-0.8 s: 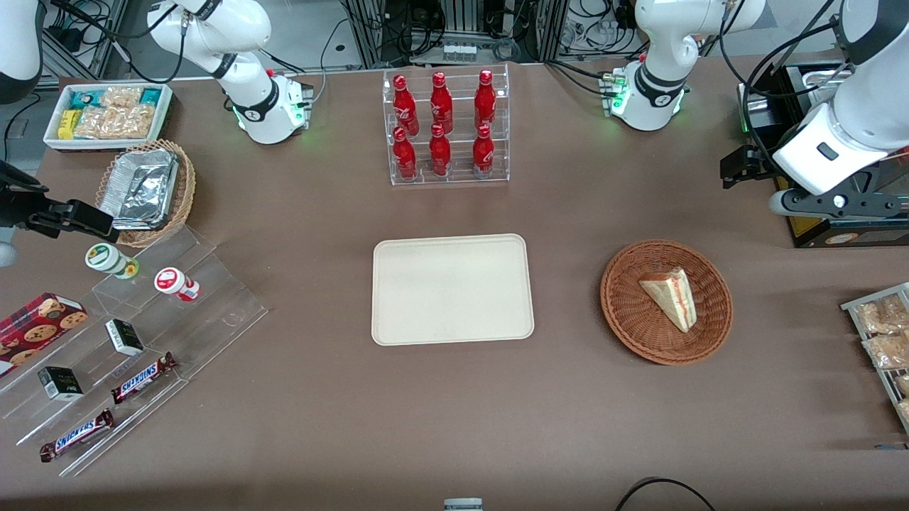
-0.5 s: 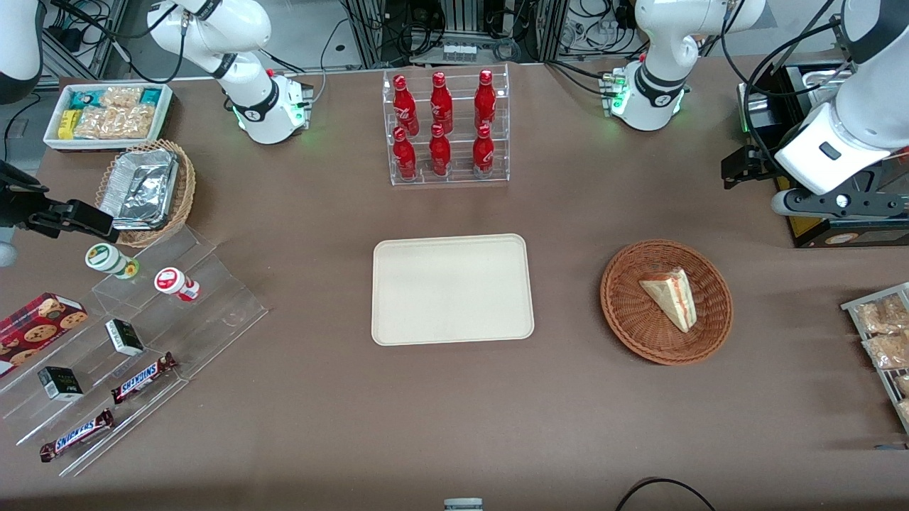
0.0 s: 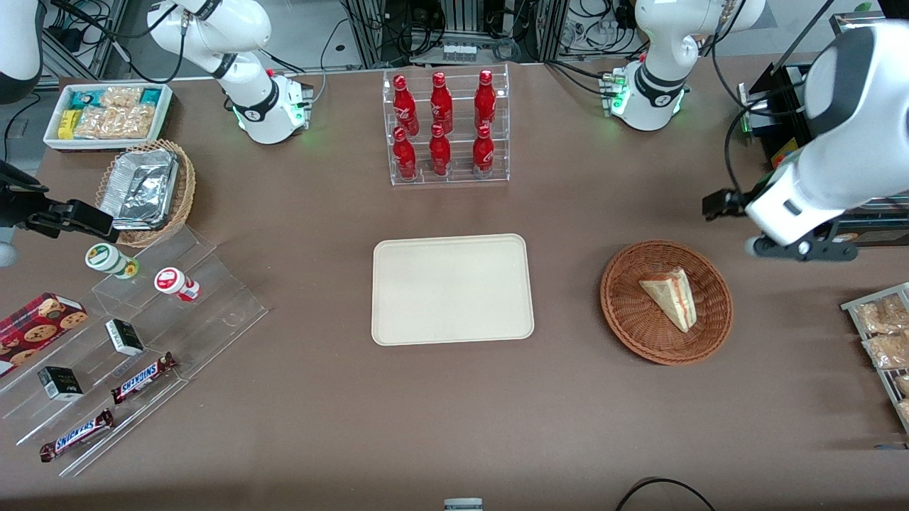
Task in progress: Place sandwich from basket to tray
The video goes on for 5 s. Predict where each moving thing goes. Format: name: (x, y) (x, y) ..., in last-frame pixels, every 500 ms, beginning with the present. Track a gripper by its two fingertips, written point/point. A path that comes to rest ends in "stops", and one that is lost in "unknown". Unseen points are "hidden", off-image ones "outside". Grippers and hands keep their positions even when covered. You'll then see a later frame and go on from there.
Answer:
triangular sandwich: (672, 297) (672, 297) (672, 297) (672, 297) (672, 297) (672, 299) (669, 295) (623, 297) (533, 296) (474, 291) (460, 289)
gripper: (712, 214)/(767, 216) (685, 250)/(733, 252) (678, 266)/(720, 262) (670, 288)/(702, 266) (662, 299)/(690, 275) (657, 297)/(678, 279) (668, 283)/(679, 276) (625, 277)/(633, 276) (530, 273)/(538, 273) (473, 271)/(481, 270) (449, 268)/(456, 267)

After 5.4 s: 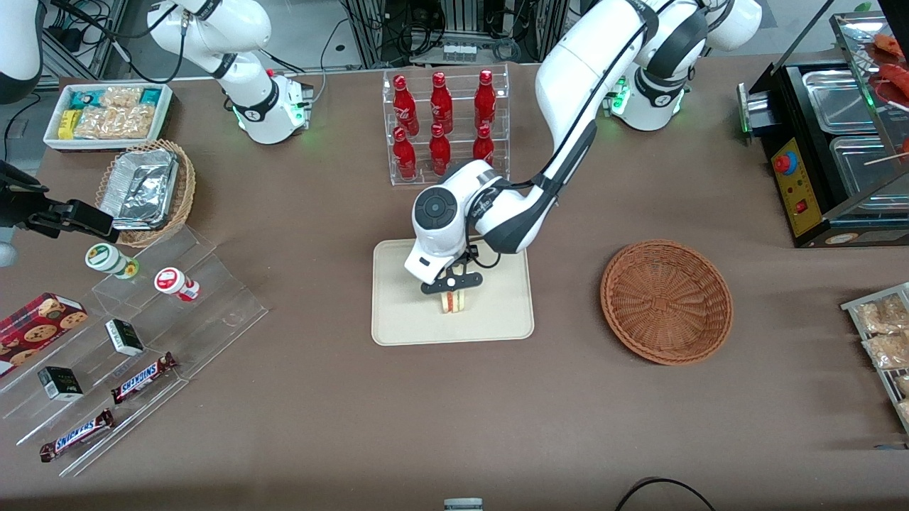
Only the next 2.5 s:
gripper: (448, 268)/(455, 267) (442, 272)/(456, 269) (425, 274)/(463, 265) (427, 265)/(468, 256) (475, 274)/(520, 268) (557, 268)/(606, 268)

